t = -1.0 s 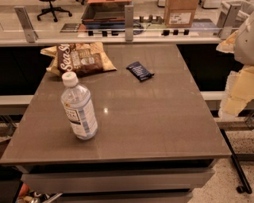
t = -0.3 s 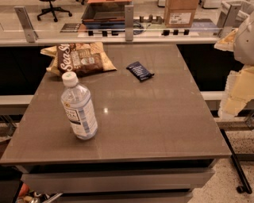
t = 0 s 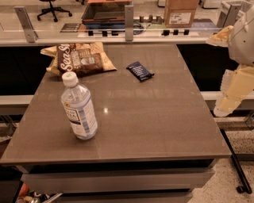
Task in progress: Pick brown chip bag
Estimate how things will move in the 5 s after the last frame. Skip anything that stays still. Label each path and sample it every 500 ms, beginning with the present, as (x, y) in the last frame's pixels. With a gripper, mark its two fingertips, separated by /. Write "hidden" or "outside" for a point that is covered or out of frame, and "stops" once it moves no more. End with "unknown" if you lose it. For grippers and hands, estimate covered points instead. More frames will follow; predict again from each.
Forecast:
robot gripper with yellow fingers: (207, 42)/(218, 114) (188, 31)/(198, 104) (167, 24)/(172, 94) (151, 22)/(149, 89) (135, 23)/(132, 86) (131, 21)/(130, 83) (119, 16)/(125, 74) (106, 16)/(116, 70) (96, 22)/(107, 71) (89, 23)/(100, 70) (85, 25)/(95, 71)

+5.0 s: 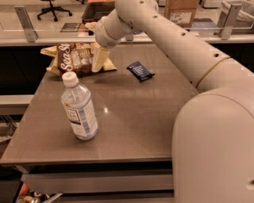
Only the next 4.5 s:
brown chip bag: (78, 59) (78, 59) (77, 59) (75, 59) (73, 59) (73, 58) (73, 57) (71, 53) (71, 46) (72, 39)
robot gripper with yellow fingers: (85, 25)/(95, 71) (83, 34)/(93, 77) (80, 41)/(91, 80) (79, 48)/(81, 74) (77, 52)/(75, 70) (77, 52)/(75, 68) (77, 50)/(75, 67) (77, 41)/(74, 59) (77, 31)/(75, 50) (80, 24)/(77, 43)

